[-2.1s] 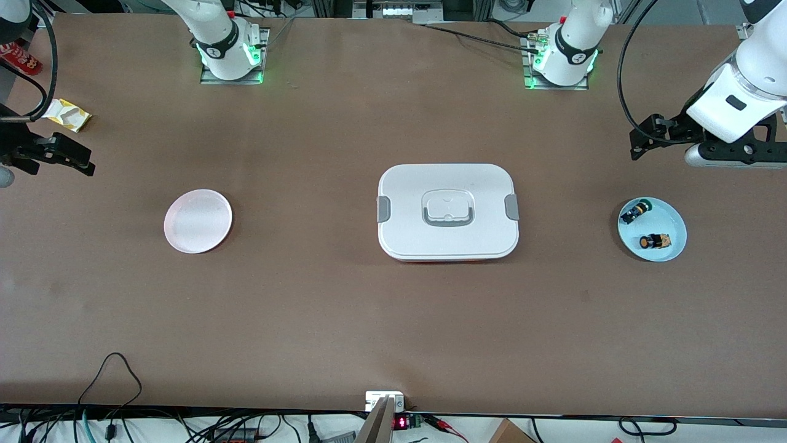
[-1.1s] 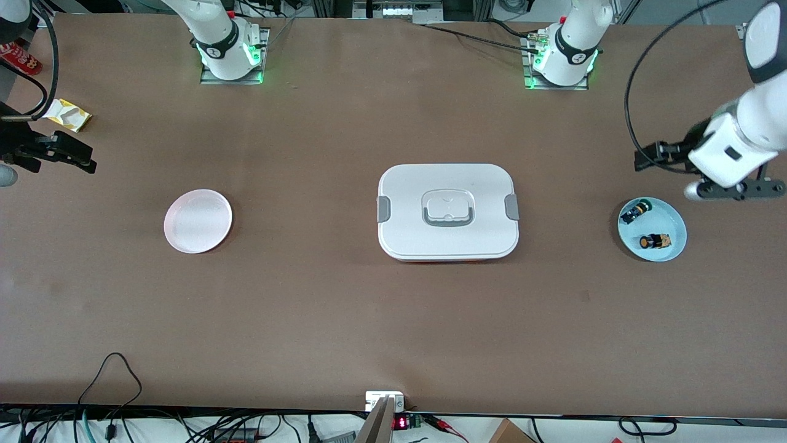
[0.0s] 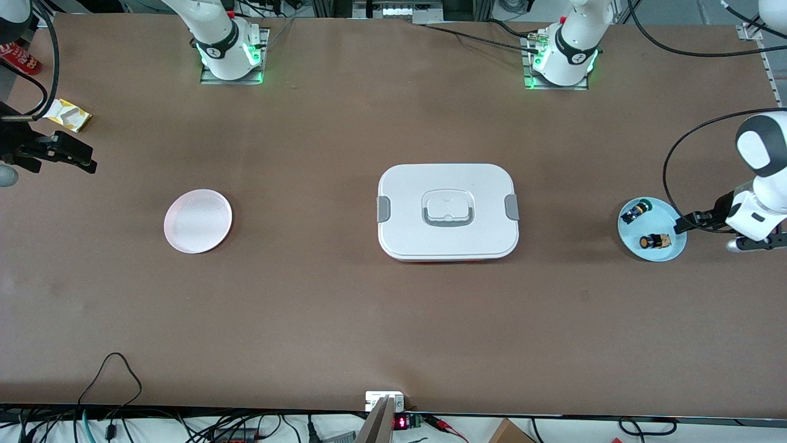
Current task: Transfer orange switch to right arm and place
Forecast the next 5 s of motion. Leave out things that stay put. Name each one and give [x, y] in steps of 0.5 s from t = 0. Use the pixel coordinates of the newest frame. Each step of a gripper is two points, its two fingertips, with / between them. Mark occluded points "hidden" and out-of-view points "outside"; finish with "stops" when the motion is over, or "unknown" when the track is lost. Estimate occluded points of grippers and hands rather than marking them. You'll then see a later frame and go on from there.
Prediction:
orange and black switch: [655, 241] [655, 241] [655, 241] [652, 239] [652, 239] [654, 235] [630, 229] [595, 221] [560, 213] [508, 212] [433, 220]
robot's left gripper: [676, 232]/[711, 229] [656, 247]/[688, 244] [645, 248]/[676, 246] [637, 242]/[666, 240] [638, 243]/[660, 242] [641, 242]/[664, 242] [650, 230]/[672, 230] [606, 236]/[621, 241] [557, 209]/[562, 224] [497, 191]/[500, 223] [419, 206]/[433, 242]
robot's right gripper: [40, 168]/[91, 169] [41, 168]/[92, 169] [44, 169]/[95, 170] [51, 171]/[100, 172] [46, 170]/[97, 171] [48, 171]/[98, 171] [88, 178]/[132, 175] [157, 185]/[188, 178] [216, 178]/[228, 171] [254, 171]/[248, 173] [291, 157]/[283, 171]

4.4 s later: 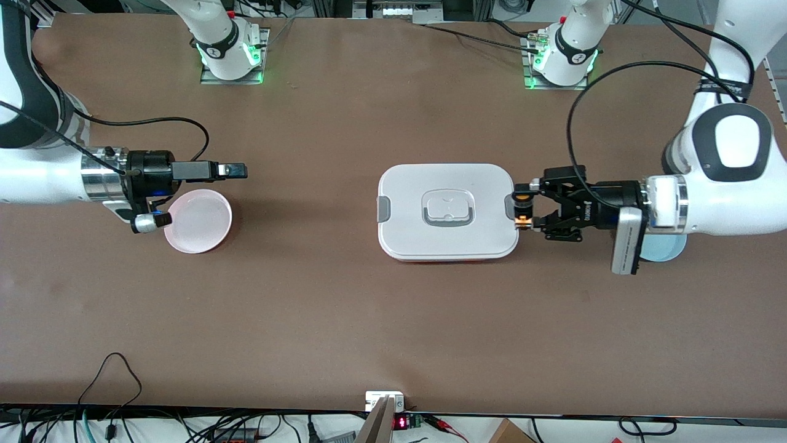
orange and black switch: [523, 209] [445, 223] [387, 193] [370, 179] [354, 166] [347, 160] stops
robot's left gripper: [511, 191]/[513, 221] [430, 205]/[444, 242] [373, 174]/[386, 212] [343, 150]/[357, 187] [337, 146]/[351, 182] [335, 145]/[349, 180] [335, 145]/[350, 181] [335, 145]/[350, 181] [335, 145]/[350, 181] [337, 148]/[352, 184] [335, 136]/[354, 184]
robot's right gripper: [248, 172]/[246, 171] [283, 160]/[275, 171] [312, 156]/[304, 172] [336, 159]/[329, 177] [347, 157]/[343, 175] [342, 150]/[339, 168] [342, 151]/[336, 171] [348, 154]/[341, 174] [353, 154]/[347, 170] [358, 159]/[354, 169] [358, 160]/[353, 170]

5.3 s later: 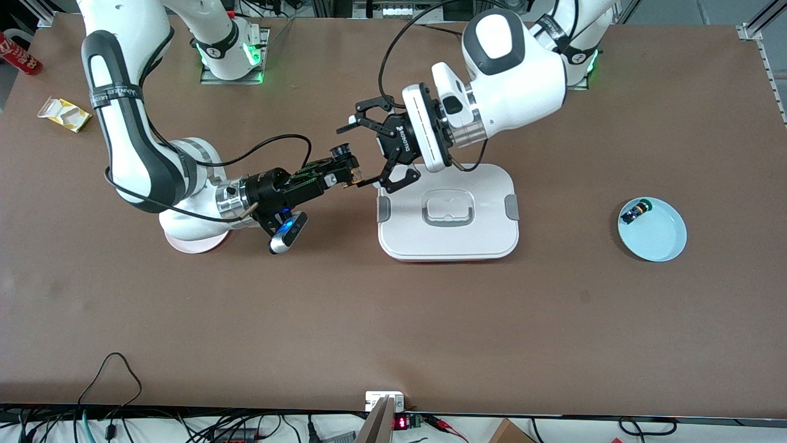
orange and black switch: [344, 164] [321, 168] [276, 165] [233, 171] [193, 197] [161, 221] [177, 223] [191, 225] [194, 224] stops
robot's left gripper: [340, 134]/[358, 182] [395, 113]/[402, 167] [427, 90]/[435, 140] [516, 109]/[534, 147] [575, 134]/[613, 157] [643, 147]/[691, 158] [665, 154]/[716, 153] [631, 138]/[681, 140] [637, 144]/[685, 144] [638, 145]/[686, 145] [639, 151]/[688, 153]
robot's right gripper: [355, 162]/[350, 171] [334, 168]/[330, 175] [277, 166]/[277, 166] [239, 171]/[245, 165] [184, 195]/[194, 181] [153, 235]/[162, 217] [171, 236]/[177, 219] [186, 236]/[192, 220] [196, 233]/[202, 218] [189, 238]/[200, 209] [153, 243]/[174, 211]

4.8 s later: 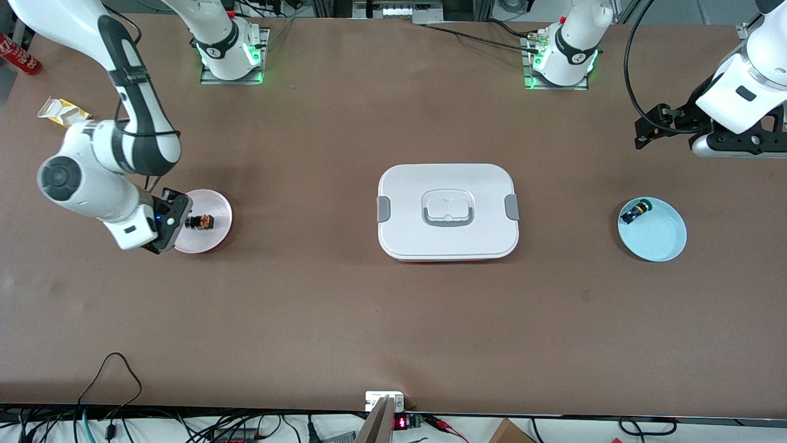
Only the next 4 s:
robot's right gripper: [169, 244]/[185, 212] [145, 227]/[174, 199] [153, 184]/[187, 170] [122, 176]/[164, 169] [66, 180]/[110, 180] [64, 192]/[112, 193] [58, 171]/[107, 172] [57, 170]/[105, 172] unknown

